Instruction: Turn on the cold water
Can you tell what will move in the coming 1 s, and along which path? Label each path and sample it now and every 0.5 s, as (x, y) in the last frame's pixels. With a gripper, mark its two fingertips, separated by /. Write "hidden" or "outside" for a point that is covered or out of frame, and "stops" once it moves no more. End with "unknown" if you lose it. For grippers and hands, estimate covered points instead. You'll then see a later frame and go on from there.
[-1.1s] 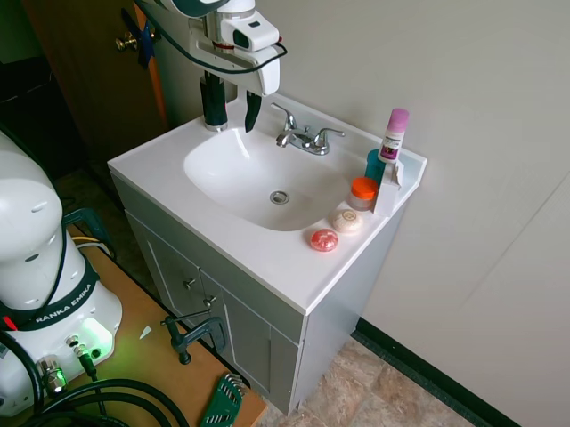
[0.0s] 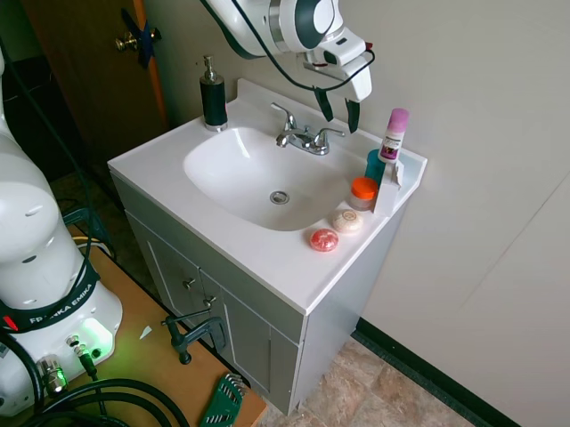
robot gripper with black fingers: (330, 121)/(353, 133) (341, 135)/(363, 147) (314, 151)/(335, 166)

